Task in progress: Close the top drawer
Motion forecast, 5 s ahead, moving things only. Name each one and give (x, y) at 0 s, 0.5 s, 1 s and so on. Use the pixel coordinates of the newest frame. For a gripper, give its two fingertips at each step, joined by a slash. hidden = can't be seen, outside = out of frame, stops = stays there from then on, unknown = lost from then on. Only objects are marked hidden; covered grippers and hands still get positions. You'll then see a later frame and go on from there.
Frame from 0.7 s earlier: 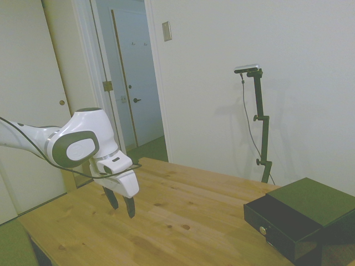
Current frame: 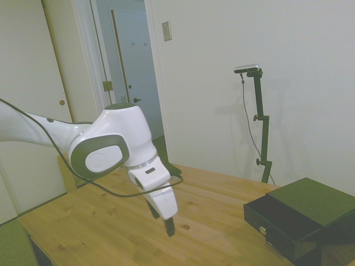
black drawer with round metal knob: (290, 219) (290, 219) (290, 219) (290, 219) (290, 218) (292, 217) (298, 215) (303, 212) (308, 210) (311, 208) (312, 208)
gripper: (169, 231)/(156, 215) (227, 229)/(209, 210) (251, 228)/(232, 209) (247, 224)/(235, 211) (248, 219)/(243, 213) (252, 211)/(252, 211) (263, 214)/(263, 214) (271, 212)/(271, 212) (280, 209)/(280, 209) (283, 210)/(283, 210) (282, 211)/(282, 211)

